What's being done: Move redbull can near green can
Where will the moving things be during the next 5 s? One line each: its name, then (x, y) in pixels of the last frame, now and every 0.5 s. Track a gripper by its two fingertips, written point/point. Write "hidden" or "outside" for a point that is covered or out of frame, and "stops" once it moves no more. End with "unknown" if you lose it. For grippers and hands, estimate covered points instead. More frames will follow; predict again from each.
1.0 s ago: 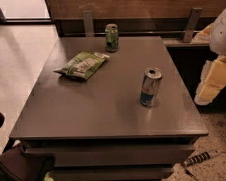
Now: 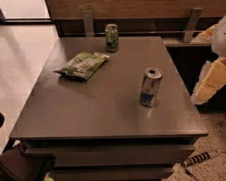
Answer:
blue and silver Red Bull can: (151, 87) (151, 87) (151, 87) (151, 87) (151, 87) (151, 87) (151, 87) (150, 88) (148, 88) (149, 84) (154, 70)
robot gripper: (195, 100)/(197, 37) (191, 101)/(199, 41) (183, 104)/(199, 52) (178, 107)/(195, 62) (167, 106)/(184, 65) (155, 104)/(172, 66) (142, 100)/(160, 64) (138, 85)/(148, 66) (138, 81)/(144, 69) (139, 76)/(145, 65) (145, 61)/(150, 50)

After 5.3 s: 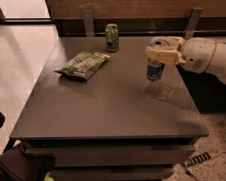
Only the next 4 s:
blue and silver Red Bull can: (157, 60) (153, 33) (146, 19) (138, 17) (134, 24) (130, 31) (126, 38) stops
robot gripper: (148, 50)/(153, 41) (146, 19)/(152, 13) (139, 5)/(145, 2) (131, 4)/(138, 2) (127, 13)/(133, 10) (123, 20)/(129, 17) (119, 27)/(126, 23) stops

